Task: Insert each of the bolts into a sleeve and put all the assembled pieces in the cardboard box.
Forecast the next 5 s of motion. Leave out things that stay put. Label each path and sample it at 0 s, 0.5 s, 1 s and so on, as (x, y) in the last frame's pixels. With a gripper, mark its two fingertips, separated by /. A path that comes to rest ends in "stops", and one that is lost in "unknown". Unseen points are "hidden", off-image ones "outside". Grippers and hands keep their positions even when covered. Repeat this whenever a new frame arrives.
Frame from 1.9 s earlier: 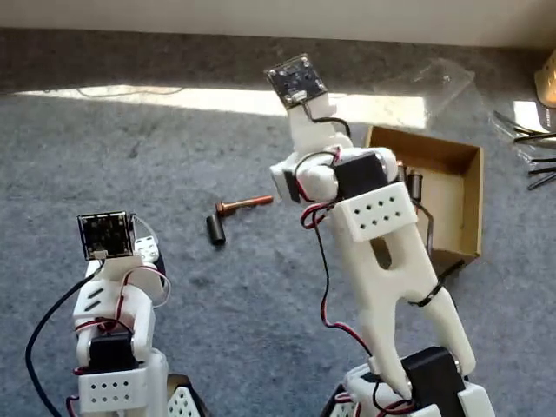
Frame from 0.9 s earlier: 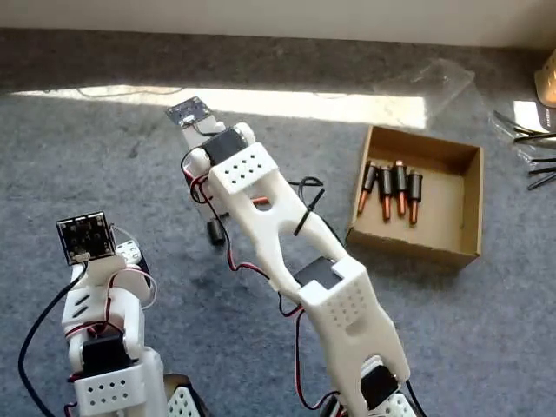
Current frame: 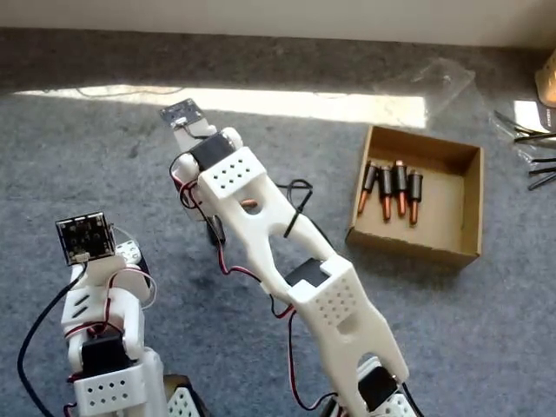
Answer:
right gripper: (205, 223)/(235, 209) (204, 230)/(235, 218) (204, 236)/(230, 225) (204, 237)/(226, 228) (205, 230)/(223, 222) (208, 218)/(226, 211) (234, 204)/(251, 199) (272, 215)/(290, 211) (287, 223)/(305, 218) stops

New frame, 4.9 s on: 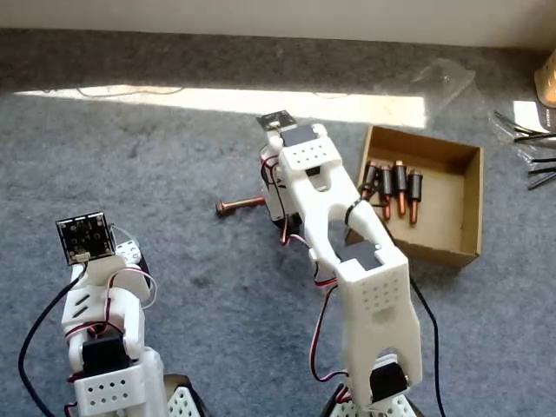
black cylindrical sleeve: hidden hidden hidden hidden hidden hidden (334, 220) (342, 222) (331, 201) (321, 201) (312, 212)
left gripper: (121, 273)/(135, 270) (121, 273)/(135, 270) (121, 273)/(135, 270) (121, 273)/(135, 270) (121, 273)/(135, 270) (121, 273)/(135, 270) (121, 273)/(135, 270) (121, 273)/(135, 270) (121, 273)/(135, 270) (125, 267)/(138, 265) (144, 239)/(158, 241)
right gripper: (287, 226)/(305, 222) (285, 227)/(303, 222) (281, 232)/(299, 227) (286, 222)/(304, 218) (306, 198)/(325, 194) (318, 204)/(338, 199) (324, 228)/(345, 220) (332, 227)/(353, 221) (319, 203)/(341, 199) (309, 203)/(331, 199) (301, 215)/(323, 211)

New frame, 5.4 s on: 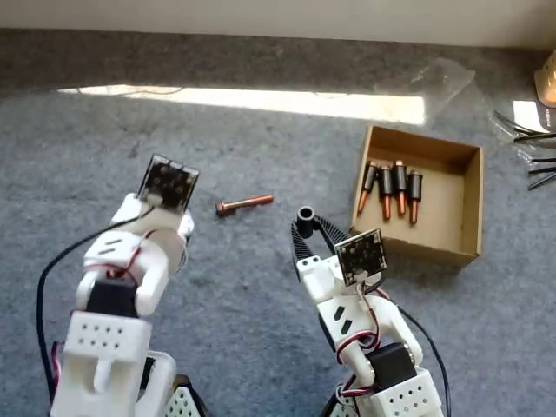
copper-coloured bolt: (244, 205) (244, 205) (244, 205) (244, 205) (244, 205) (244, 205) (242, 204) (235, 199) (235, 206) (237, 225) (217, 229)
left gripper: (160, 217)/(173, 222) (189, 208)/(202, 214) (229, 198)/(247, 214) (224, 197)/(241, 214) (219, 197)/(236, 214) (217, 197)/(235, 218) (215, 201)/(235, 224) (216, 205)/(225, 216) (215, 209)/(224, 221) (217, 221)/(220, 235) (201, 221)/(200, 236)

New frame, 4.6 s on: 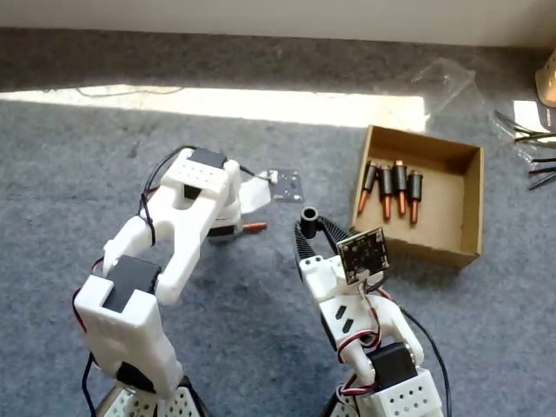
black cylindrical sleeve: (308, 222) (308, 222) (308, 223) (308, 223) (308, 223) (309, 222) (309, 222) (316, 220) (320, 217) (322, 214) (324, 212)
copper-coloured bolt: (237, 229) (212, 229) (206, 232) (201, 235) stops
left gripper: (218, 224)/(220, 238) (196, 221)/(195, 235) (190, 222)/(189, 240) (184, 224)/(183, 245) (181, 211)/(180, 233) (179, 197)/(181, 218) (184, 175)/(200, 192) (168, 171)/(189, 181) (167, 187)/(190, 191) (171, 206)/(197, 204) (175, 225)/(203, 217)
right gripper: (298, 226)/(320, 221) (298, 226)/(320, 221) (298, 226)/(319, 220) (298, 227)/(319, 220) (298, 226)/(319, 220) (298, 225)/(320, 220) (298, 225)/(320, 221) (305, 222)/(327, 219) (309, 219)/(331, 216) (311, 216)/(333, 213) (313, 213)/(336, 211)

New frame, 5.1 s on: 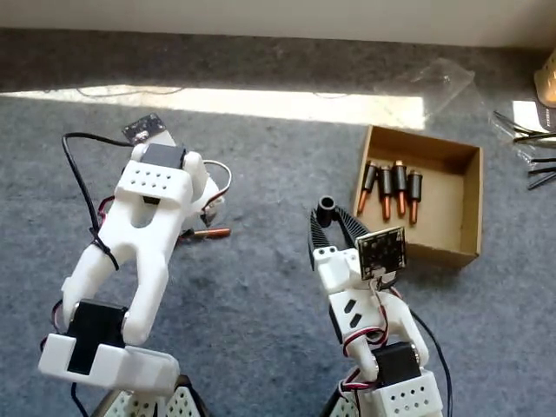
copper-coloured bolt: (200, 235) (200, 235) (200, 235) (200, 235) (200, 235) (198, 234) (195, 232) (194, 233) (190, 236) (188, 237) (185, 239)
left gripper: (176, 229)/(204, 220) (178, 235)/(204, 222) (180, 240)/(204, 224) (182, 245)/(204, 227) (178, 246)/(195, 226) (175, 243)/(186, 225) (174, 237)/(179, 223) (173, 236)/(179, 223) (172, 232)/(181, 222) (178, 227)/(189, 224) (184, 222)/(197, 226)

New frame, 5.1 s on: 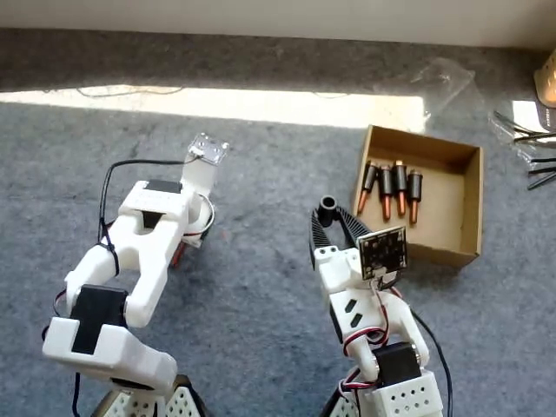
black cylindrical sleeve: (327, 211) (327, 211) (327, 211) (301, 219) (265, 222) (265, 230) (263, 235) (257, 240) (261, 237) (267, 233) hidden
copper-coloured bolt: (185, 239) (189, 217) (185, 210) (174, 202) hidden (157, 149) (163, 143) (229, 164) (250, 169) (257, 171) (267, 180)
left gripper: (185, 222)/(198, 227) (191, 199)/(204, 206) (182, 192)/(196, 195) (170, 183)/(184, 186) (144, 166)/(160, 169) (147, 151)/(163, 152) (155, 145)/(173, 141) (220, 162)/(240, 164) (241, 167)/(261, 170) (248, 169)/(269, 173) (258, 177)/(277, 182)
right gripper: (315, 213)/(337, 210) (315, 213)/(337, 210) (315, 213)/(337, 210) (290, 222)/(312, 217) (254, 225)/(276, 216) (254, 234)/(276, 225) (252, 239)/(273, 230) (247, 245)/(269, 234) (251, 242)/(272, 232) (256, 237)/(277, 228) (256, 237)/(277, 228)

